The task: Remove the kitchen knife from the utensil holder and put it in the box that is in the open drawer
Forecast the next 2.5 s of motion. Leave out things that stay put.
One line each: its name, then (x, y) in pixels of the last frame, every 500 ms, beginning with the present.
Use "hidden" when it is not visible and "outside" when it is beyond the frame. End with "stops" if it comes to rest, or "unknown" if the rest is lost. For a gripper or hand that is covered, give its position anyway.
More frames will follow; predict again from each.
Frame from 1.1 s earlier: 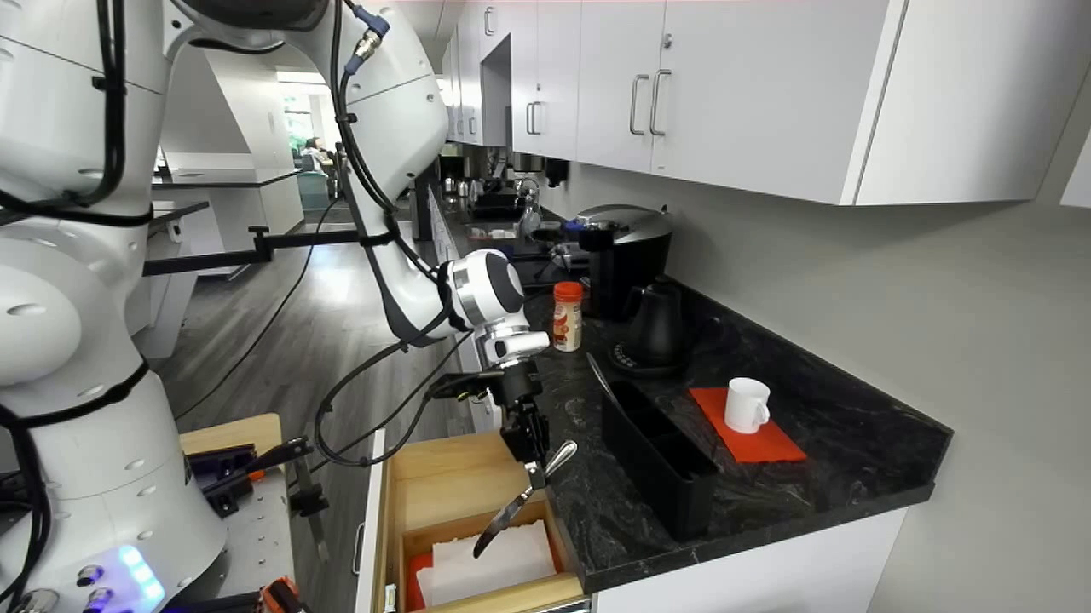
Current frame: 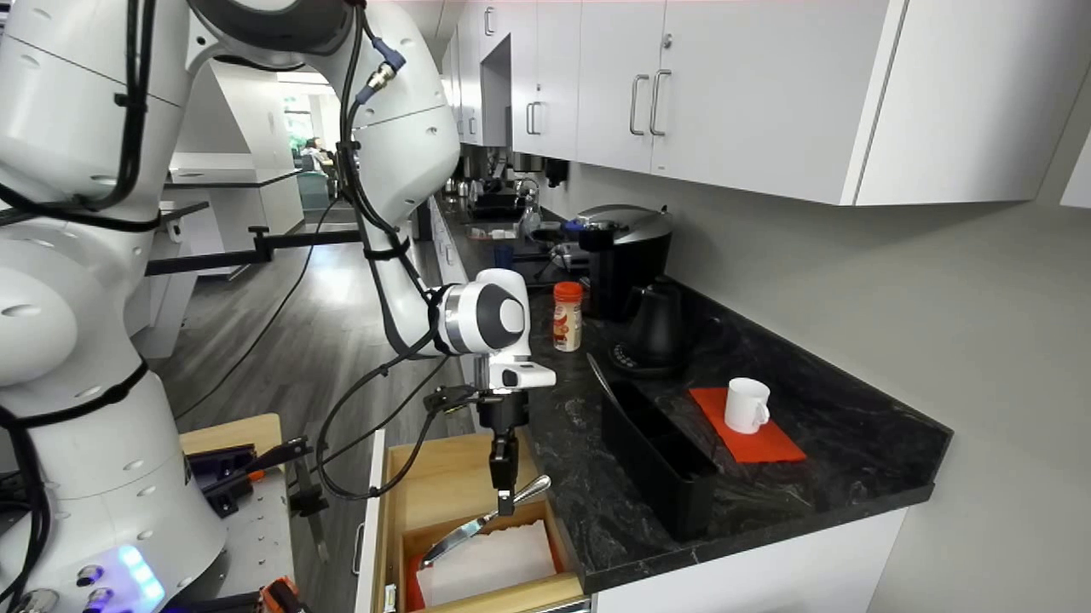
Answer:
silver kitchen knife: (484, 521) (475, 536) (472, 593) hidden hidden hidden

